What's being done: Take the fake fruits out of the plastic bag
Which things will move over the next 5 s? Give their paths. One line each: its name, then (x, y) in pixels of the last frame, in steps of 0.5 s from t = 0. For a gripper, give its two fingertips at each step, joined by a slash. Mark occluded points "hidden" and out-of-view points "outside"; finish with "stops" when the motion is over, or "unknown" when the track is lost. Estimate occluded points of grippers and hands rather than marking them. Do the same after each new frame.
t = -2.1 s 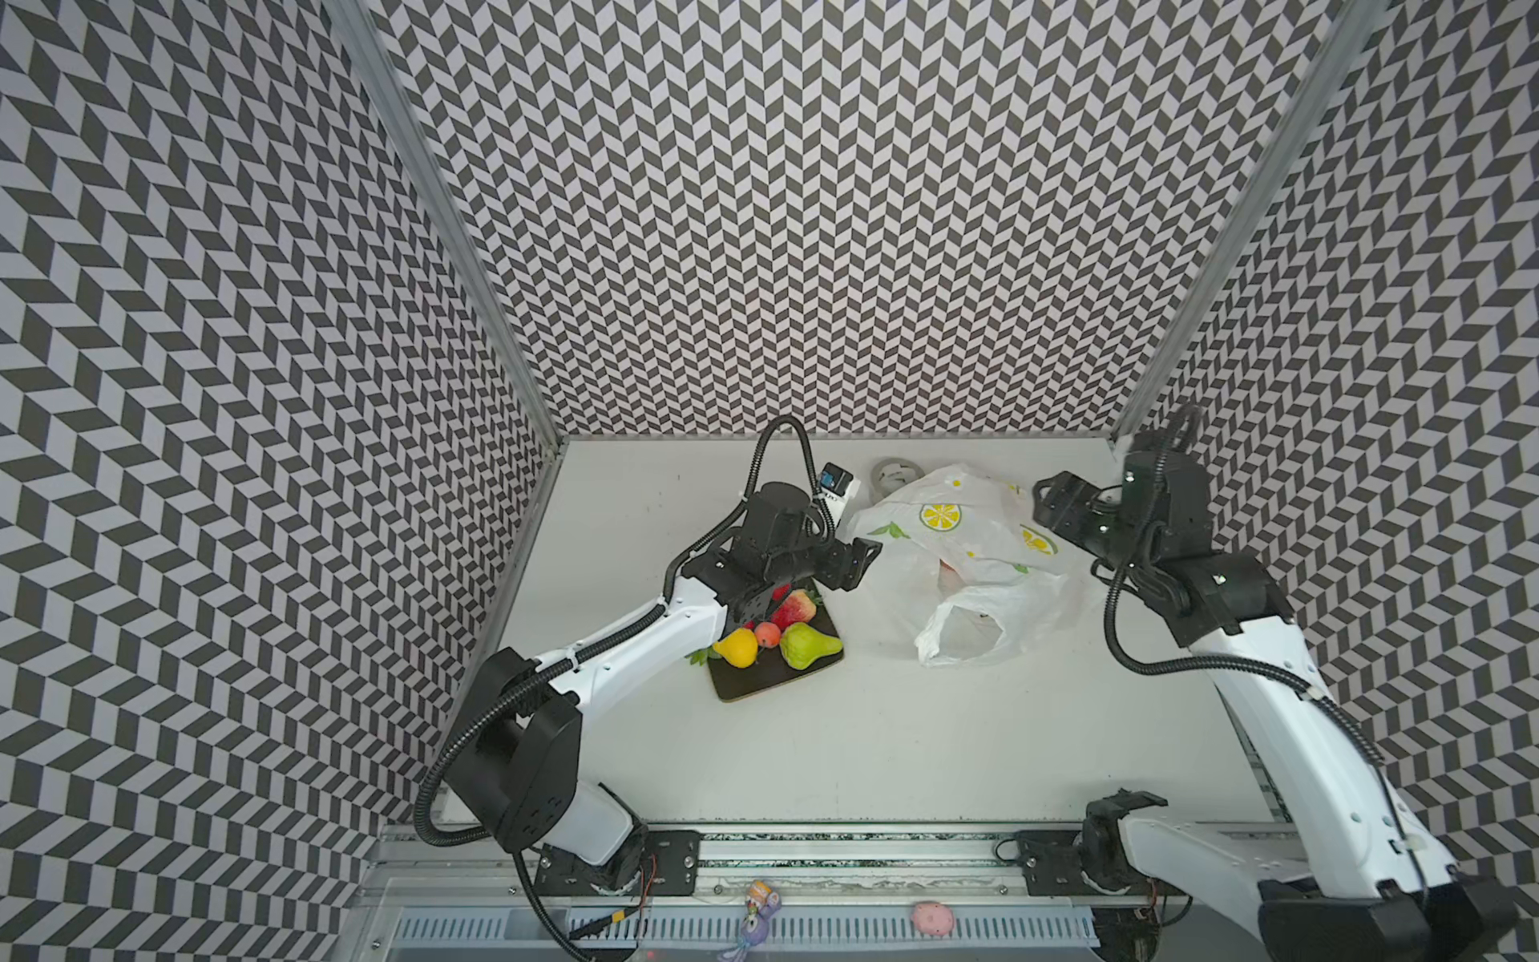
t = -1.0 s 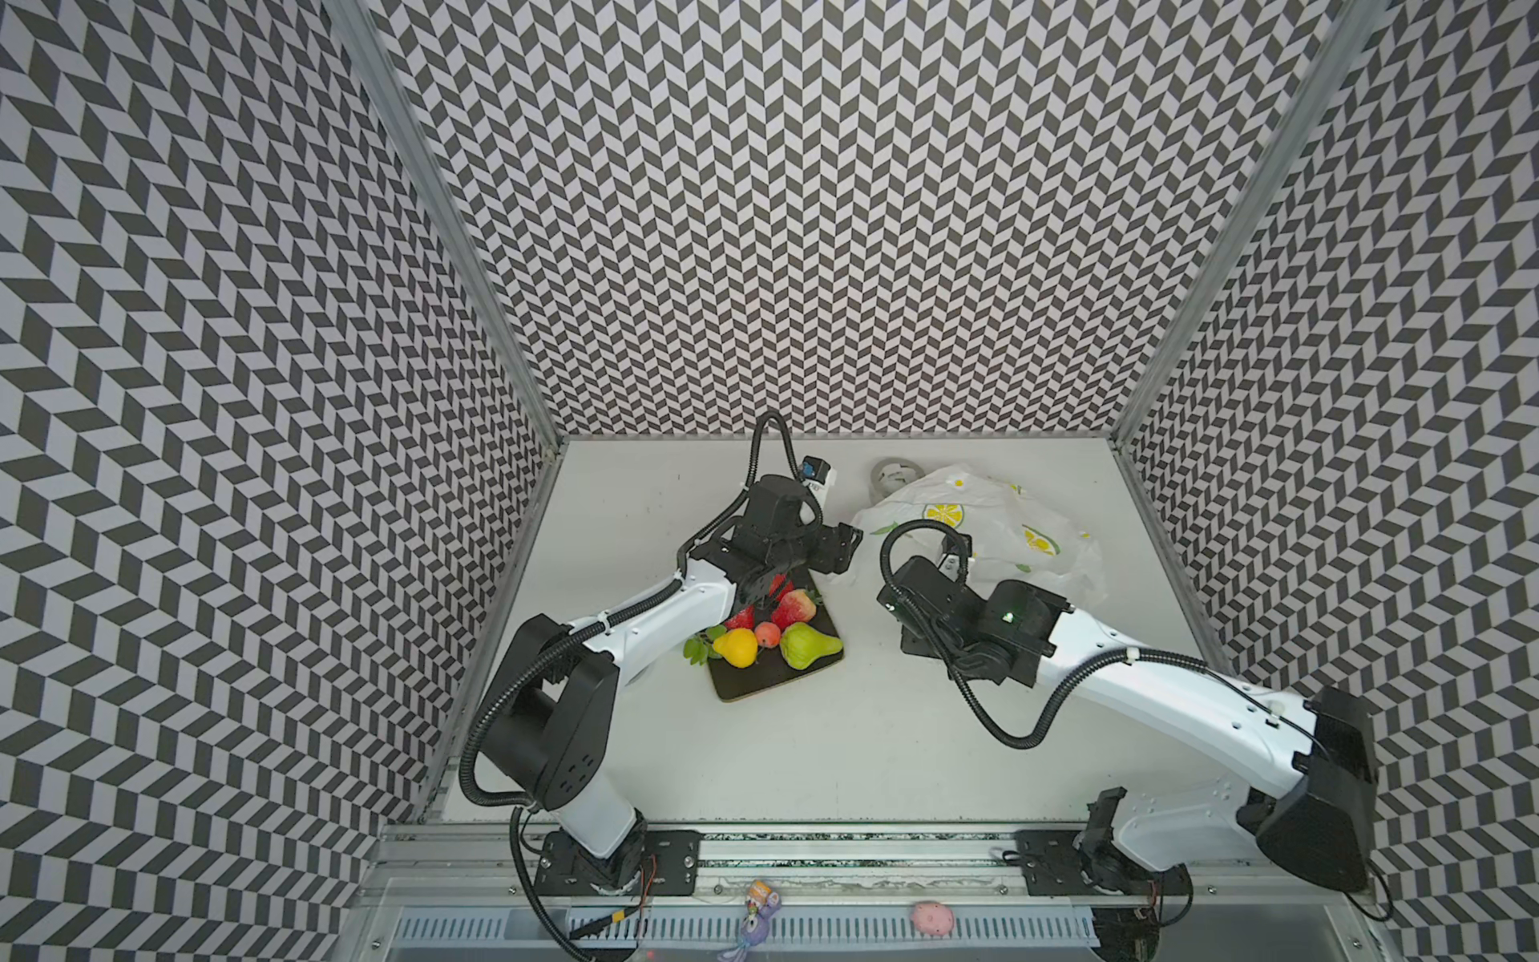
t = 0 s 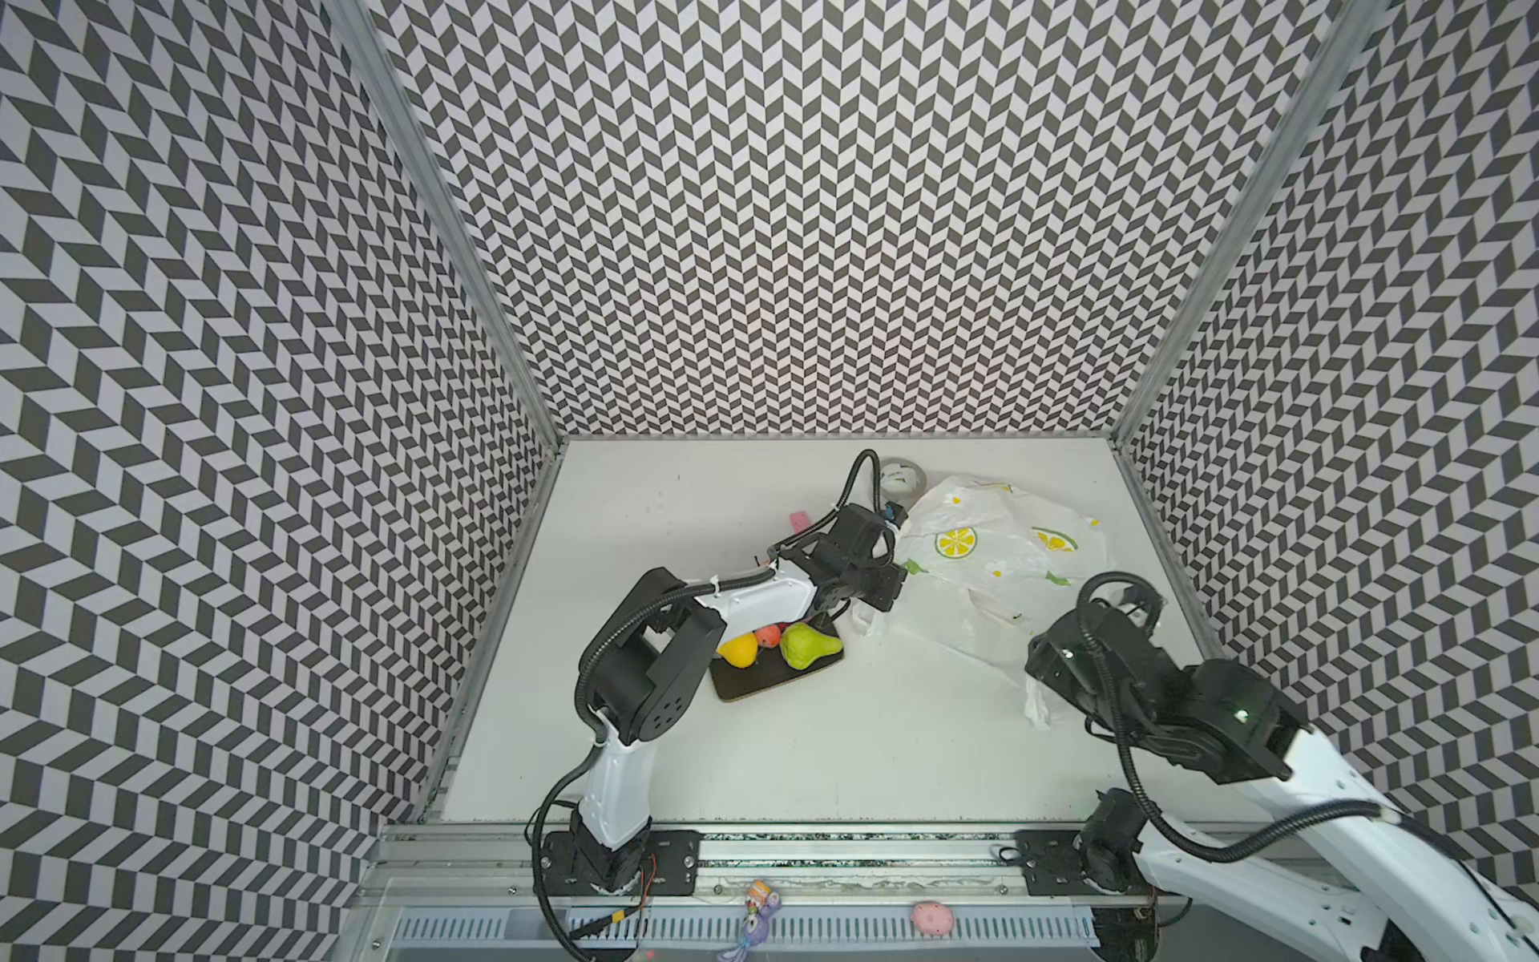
white plastic bag with lemon print: (991, 577) (991, 580) (992, 580) (996, 580) (996, 581) (996, 583) (996, 585) (994, 580) (988, 548) (972, 535) (1013, 590)
left gripper: (907, 575)/(897, 596) (913, 556)/(906, 570) (911, 552)/(904, 566) (910, 574)/(903, 586) (904, 568)/(897, 581) (900, 564)/(893, 578) (899, 562)/(891, 576) (896, 559)/(888, 573) (890, 551)/(882, 565) (893, 552)/(886, 566) (907, 567)/(899, 582)
right gripper: (1032, 654)/(1034, 671) (1014, 555)/(1011, 589) (1024, 522)/(1013, 552) (1102, 481)/(1086, 502) (1093, 491)/(1080, 509) (1088, 502)/(1077, 518) (1086, 513)/(1077, 527) (1083, 509)/(1076, 521) (1077, 447)/(1070, 459) (1070, 448)/(1063, 460) (1100, 487)/(1091, 503)

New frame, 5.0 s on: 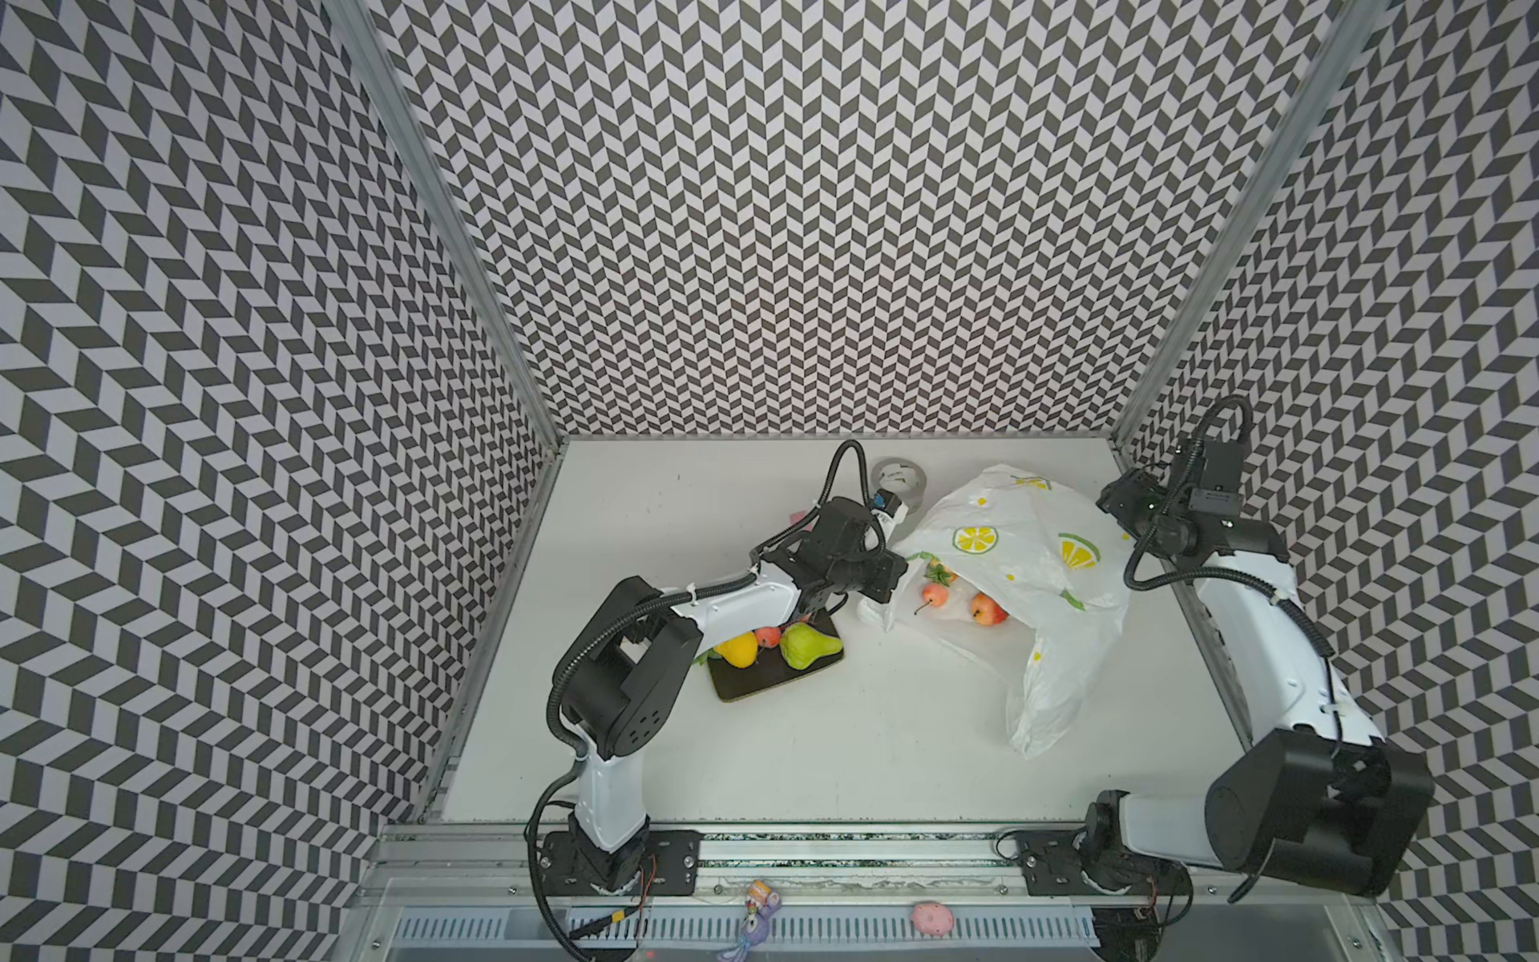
small round peach-red fruit: (933, 594) (933, 594) hidden hidden hidden hidden hidden (880, 642) hidden hidden hidden
left gripper: (907, 568)/(899, 582) (907, 565)/(899, 580) (904, 570)/(897, 584) (902, 572)/(895, 586) (904, 572)/(896, 587) (908, 569)/(901, 583) (897, 549)/(886, 570) (881, 526)/(867, 554) (742, 495)/(742, 534) (687, 495)/(697, 534) (685, 495)/(697, 534)
right gripper: (1109, 488)/(1099, 503) (984, 476)/(984, 510) (927, 575)/(923, 607) (918, 575)/(915, 602) (914, 574)/(912, 599) (927, 575)/(923, 599) (906, 598)/(907, 624) (875, 628)/(884, 654) (774, 673)/(785, 695) (754, 672)/(768, 691) (757, 661)/(772, 681)

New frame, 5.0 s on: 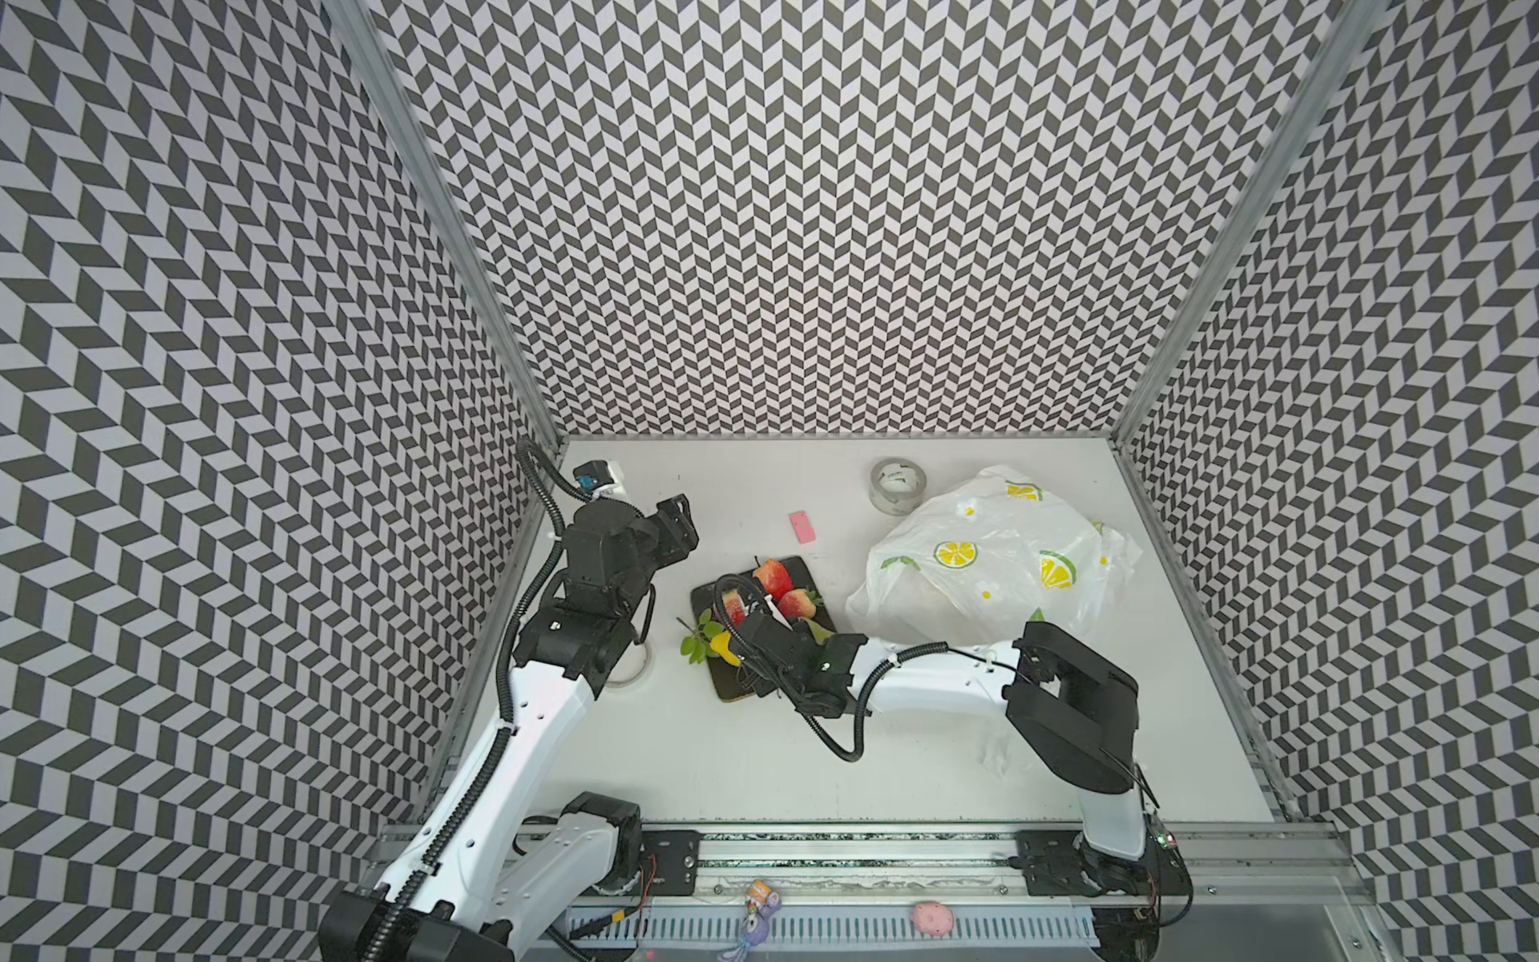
white plastic bag with lemon print: (1003, 580) (1003, 580) (1003, 580) (1004, 580) (1017, 578) (1023, 564) (1017, 549) (1008, 540) stops
left gripper: (685, 495)/(697, 534) (702, 499)/(709, 537) (807, 530)/(799, 564) (897, 595)/(881, 621) (898, 585)/(888, 608) (919, 583)/(908, 602) (931, 589)/(919, 608) (931, 587)/(920, 606) (925, 579)/(915, 598) (917, 560)/(909, 578) (917, 551)/(904, 574)
right gripper: (757, 661)/(772, 681) (770, 645)/(791, 671) (888, 590)/(890, 626) (927, 611)/(928, 647) (955, 592)/(950, 625) (984, 568)/(974, 599) (982, 554)/(973, 584) (980, 549)/(973, 575) (984, 547)/(977, 574) (988, 570)/(984, 599) (978, 570)/(972, 604)

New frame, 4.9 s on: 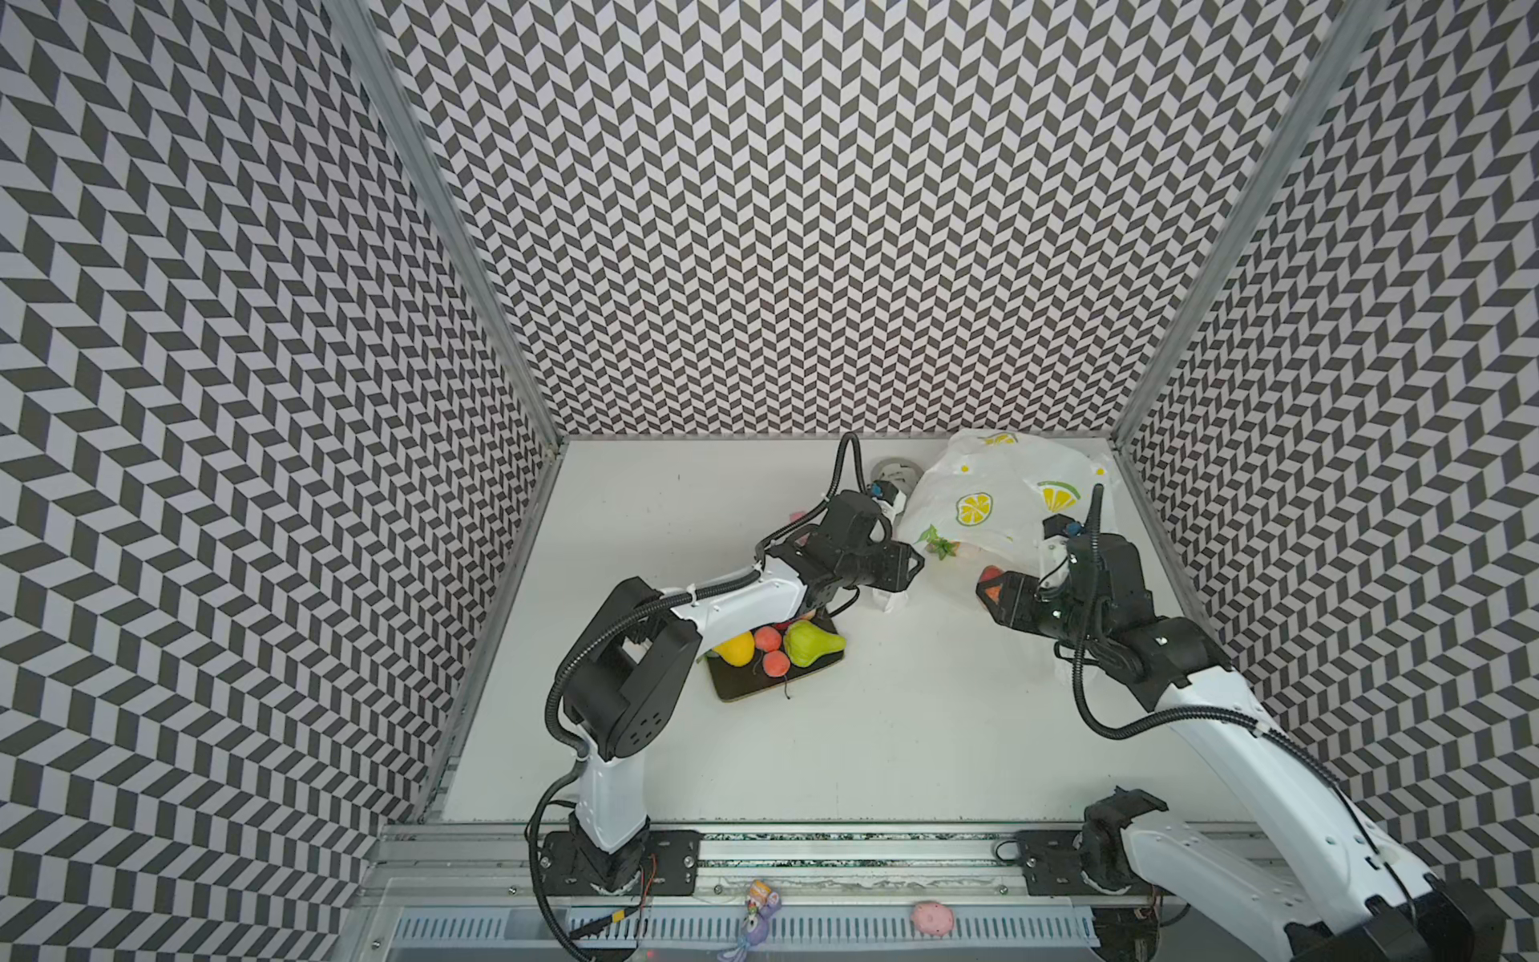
red-yellow fake fruit: (993, 587) (911, 587) (802, 600) hidden hidden (760, 616) hidden hidden (760, 616) stops
left gripper: (923, 558)/(911, 580) (871, 502)/(857, 538) (738, 489)/(739, 529) (706, 495)/(710, 536) (735, 508)/(736, 547) (811, 528)/(803, 562) (893, 570)/(880, 599) (914, 572)/(904, 597) (923, 559)/(915, 578) stops
right gripper: (988, 570)/(984, 604) (908, 572)/(899, 604) (798, 586)/(794, 619) (762, 593)/(762, 627) (783, 591)/(786, 625) (859, 576)/(862, 613) (923, 578)/(919, 613) (938, 566)/(931, 600) (945, 534)/(936, 566) stops

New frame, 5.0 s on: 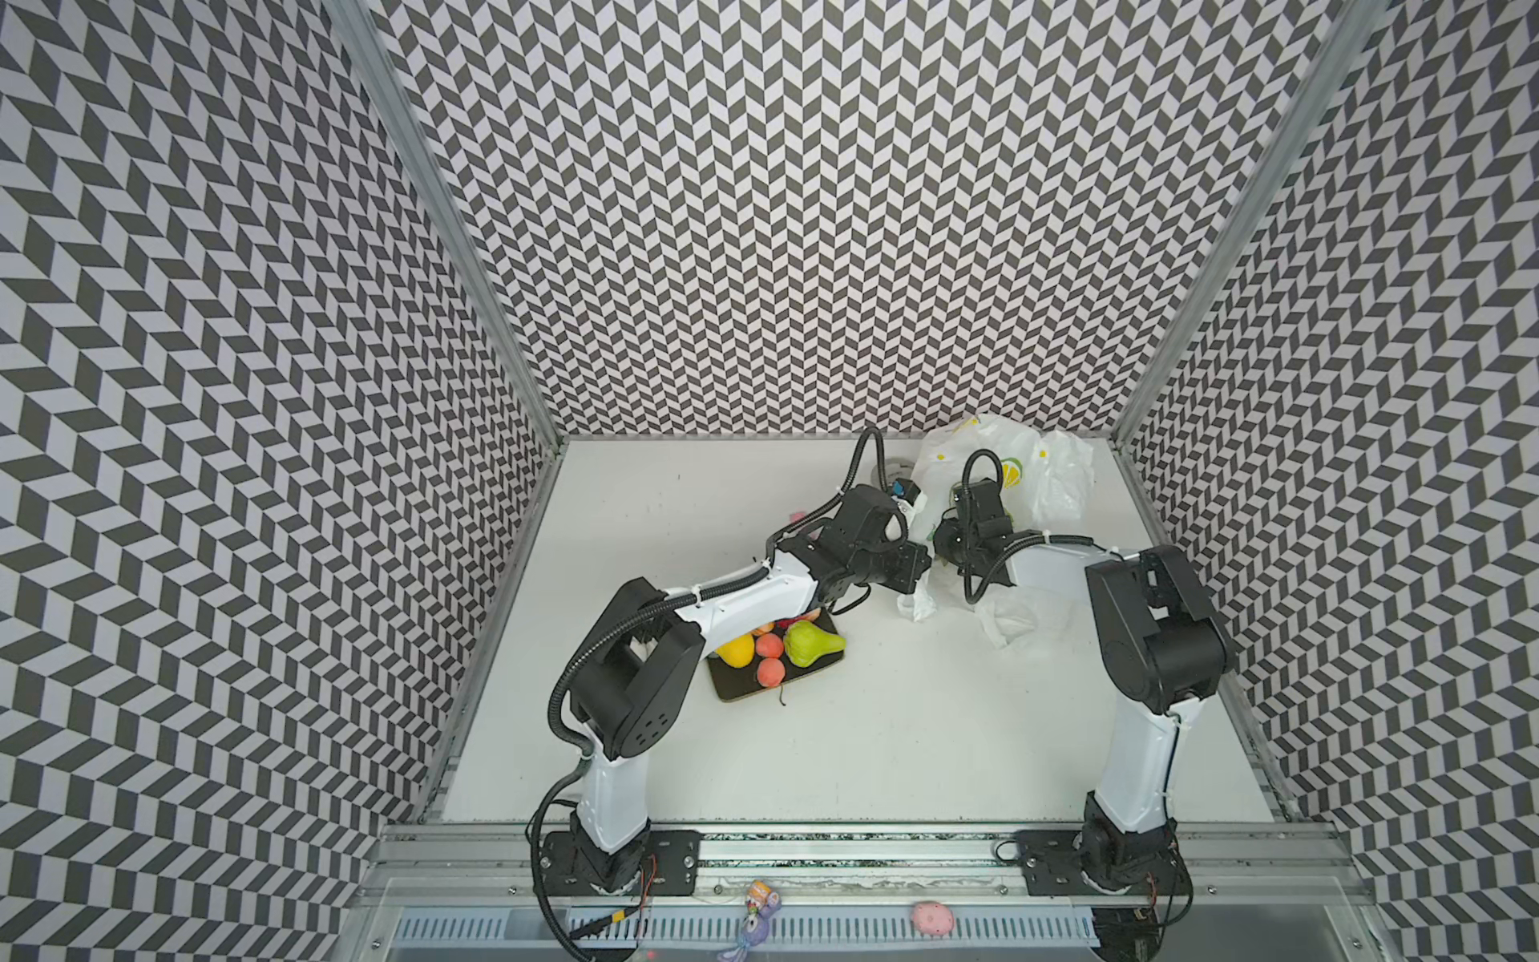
large red-orange strawberry: hidden hidden (971, 579) (984, 606) (886, 644) (759, 667) (741, 672) stops
left gripper: (931, 556)/(923, 572) (928, 556)/(921, 572) (926, 548)/(918, 565) (921, 545)/(909, 568) (849, 496)/(831, 532) (711, 467)/(716, 510) (698, 469)/(705, 513) (689, 471)/(698, 515) (722, 478)/(725, 520) (833, 514)/(822, 550) (913, 559)/(902, 586)
right gripper: (943, 524)/(935, 556) (940, 524)/(933, 556) (968, 562)/(961, 596) (985, 592)/(975, 626) (891, 634)/(876, 665) (768, 655)/(754, 686) (747, 660)/(734, 693) (732, 663)/(721, 697) (769, 644)/(765, 681) (898, 590)/(900, 629) (980, 563)/(970, 595)

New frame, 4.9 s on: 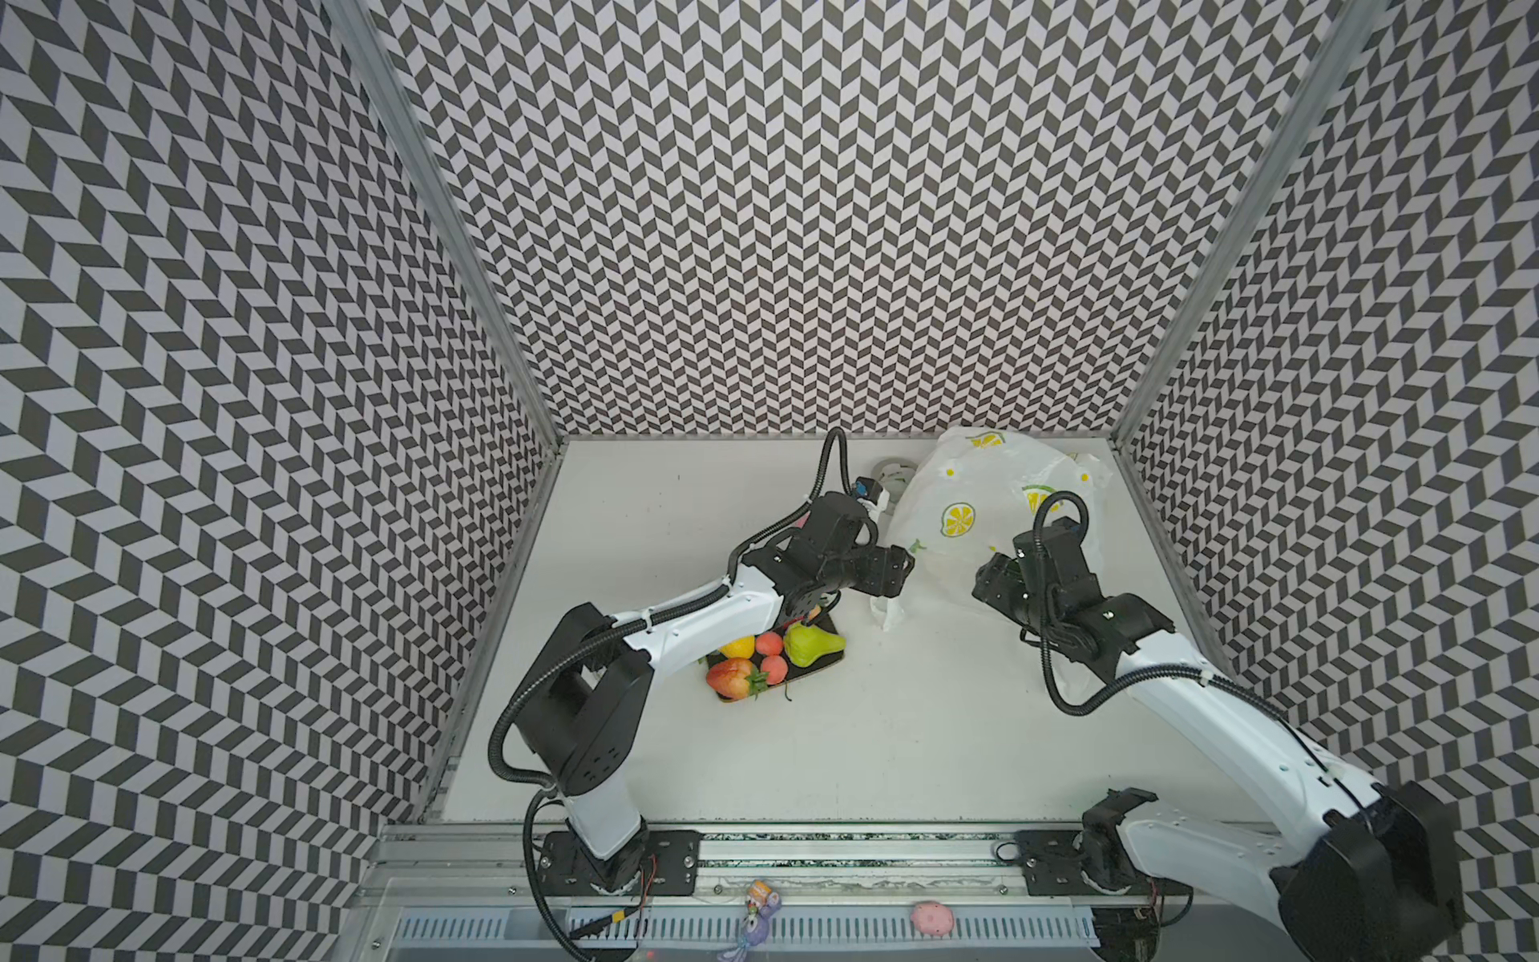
left gripper: (914, 558)/(902, 587) (912, 563)/(902, 585) (919, 551)/(911, 569) (928, 536)/(921, 553) (928, 534)/(921, 551) (932, 531)/(924, 547) (937, 533)/(929, 550) (944, 541)/(934, 558) stops
right gripper: (988, 560)/(976, 594) (959, 569)/(953, 597) (946, 571)/(955, 600) (955, 581)/(961, 610) (957, 564)/(966, 595) (966, 543)/(968, 576) (970, 531)/(968, 563) (978, 523)/(973, 549) (986, 516)/(981, 535) (985, 516)/(980, 537) (982, 525)/(977, 555)

